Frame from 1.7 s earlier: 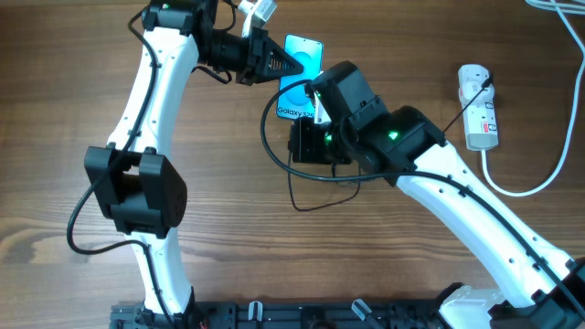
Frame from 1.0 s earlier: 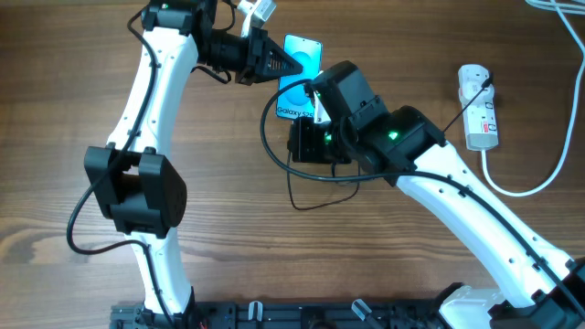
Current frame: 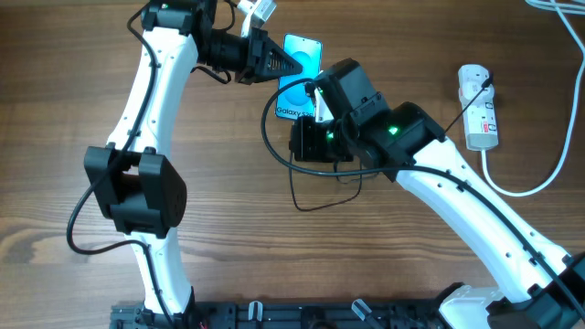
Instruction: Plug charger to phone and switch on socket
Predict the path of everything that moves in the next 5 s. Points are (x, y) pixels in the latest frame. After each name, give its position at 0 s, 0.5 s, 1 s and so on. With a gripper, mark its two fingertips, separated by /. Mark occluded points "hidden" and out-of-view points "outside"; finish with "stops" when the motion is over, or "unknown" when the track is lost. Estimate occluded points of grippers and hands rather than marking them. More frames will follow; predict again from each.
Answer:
robot's right gripper: (293, 144)/(294, 144) (293, 143)/(294, 143) (292, 144)/(293, 144) (291, 146)/(291, 146) (289, 147)/(290, 147) (291, 149)/(291, 149) (292, 147)/(292, 147) (291, 145)/(292, 145) (290, 145)/(291, 145) (289, 145)/(289, 145) (286, 133)/(301, 134)

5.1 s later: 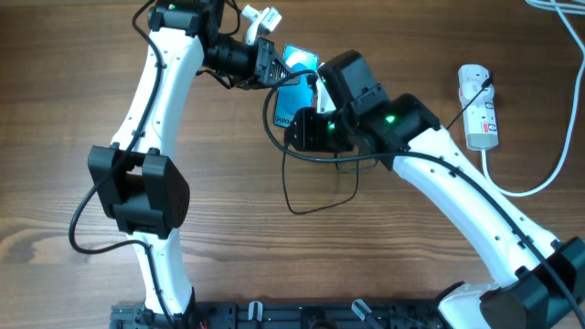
blue-screen Galaxy phone: (296, 87) (290, 99) (288, 115) (292, 130) (292, 136) (289, 138) stops
black charging cable: (357, 165) (357, 167) (361, 169) (367, 171) stops
robot's left gripper: (297, 80)/(297, 80) (282, 89)/(282, 89) (288, 101)/(289, 101) (293, 124)/(294, 123) (291, 130)/(293, 130) (287, 131)/(293, 130) (274, 138)/(288, 134) (256, 142)/(274, 138) (204, 76)/(248, 67) stops
robot's right gripper: (289, 135)/(305, 136) (289, 146)/(333, 150) (289, 147)/(333, 151) (288, 144)/(331, 148) (288, 145)/(332, 148) (289, 147)/(333, 151) (298, 152)/(344, 156) (315, 151)/(363, 153) (416, 66)/(462, 83) (522, 79)/(571, 102) (509, 105)/(551, 124)

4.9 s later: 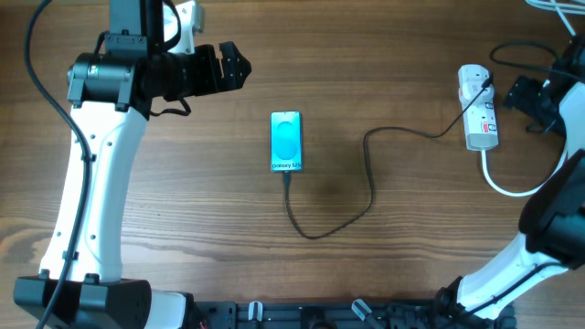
robot's right gripper: (515, 101)/(559, 121) (496, 107)/(535, 124) (493, 102)/(530, 119) (492, 102)/(529, 120) (491, 102)/(527, 120) (488, 105)/(524, 123) (474, 104)/(511, 125) (501, 93)/(544, 120) (487, 121)/(535, 145) (490, 148)/(541, 174) (471, 168)/(519, 190)

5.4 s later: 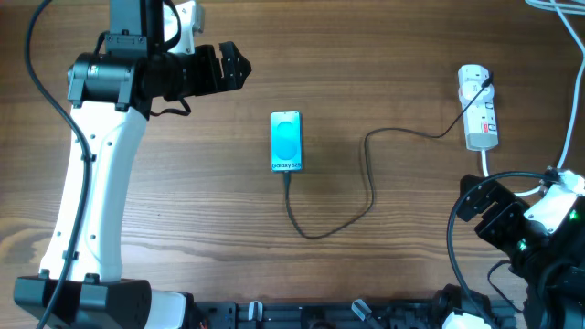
robot's right gripper: (465, 179)/(507, 206) (463, 182)/(505, 210) (448, 191)/(497, 206) (437, 191)/(484, 195) (421, 182)/(467, 179) (416, 170)/(461, 164) (420, 167)/(465, 165) (421, 168)/(470, 166) stops

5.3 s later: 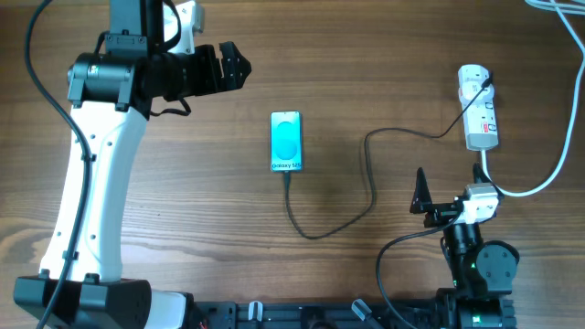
robot's left gripper: (204, 76)/(248, 67) (198, 82)/(244, 73) (183, 111)/(231, 101) (184, 108)/(232, 104) (190, 138)/(237, 151) (174, 166)/(224, 179) (169, 168)/(218, 177) (162, 166)/(210, 171) (160, 174)/(207, 175) (150, 175)/(200, 174) (150, 175)/(200, 174)

